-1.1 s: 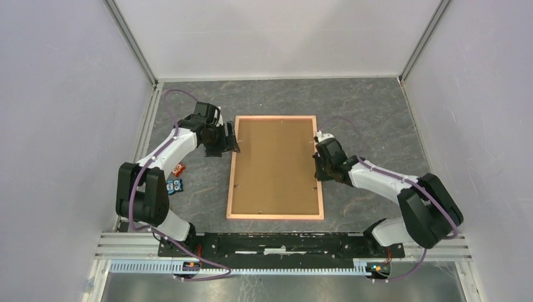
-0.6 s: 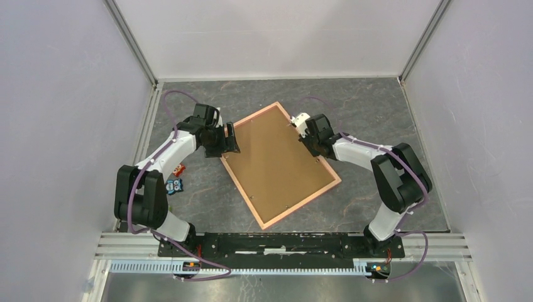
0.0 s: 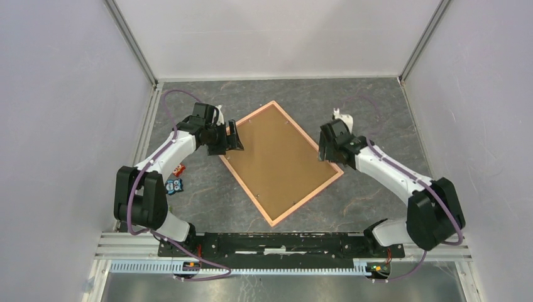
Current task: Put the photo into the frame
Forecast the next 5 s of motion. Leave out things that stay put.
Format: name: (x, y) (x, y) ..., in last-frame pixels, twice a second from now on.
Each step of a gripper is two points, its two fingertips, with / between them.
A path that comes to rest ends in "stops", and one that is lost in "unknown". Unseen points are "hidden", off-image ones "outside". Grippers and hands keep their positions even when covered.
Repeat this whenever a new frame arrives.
pink picture frame with photo: (274, 159) (274, 161) (273, 163) (273, 164) (270, 162) (270, 160) (269, 155) (267, 150) (268, 140) (282, 121) (297, 129)
robot's left gripper: (226, 153)/(243, 149) (227, 153)/(244, 149) (237, 152)/(252, 149) (269, 165)/(282, 174) (287, 197)/(291, 222) (296, 200)/(297, 226) (295, 195)/(293, 216) (291, 190)/(291, 195) (296, 166)/(299, 172) (272, 113)/(279, 118) (254, 113)/(258, 113)
robot's right gripper: (324, 156)/(342, 157) (321, 179)/(333, 185) (331, 166)/(331, 166) (333, 159)/(333, 159) (331, 160)/(331, 160) (331, 157)/(331, 157) (329, 155)/(329, 155) (328, 148)/(328, 148) (334, 101)/(355, 106) (367, 83)/(396, 83) (357, 91)/(384, 92)

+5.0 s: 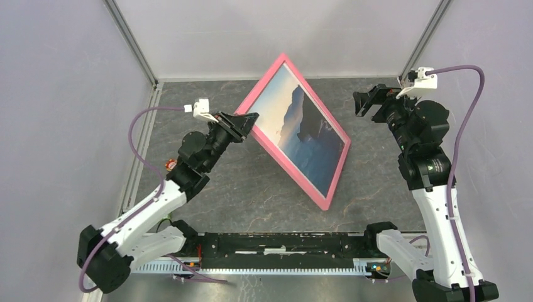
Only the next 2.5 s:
pink picture frame with photo: (298, 131) (330, 133) (346, 142) (342, 147) (338, 151) (338, 151)
robot's left gripper: (254, 113)/(257, 112) (280, 131)/(281, 128) (295, 143)/(296, 140) (282, 162)/(289, 151) (260, 161)/(275, 147) (216, 106)/(236, 100)
robot's right gripper: (357, 91)/(384, 92) (357, 96)/(384, 97) (357, 100)/(384, 100) (356, 101)/(384, 101) (358, 108)/(386, 108) (378, 115)/(410, 112)

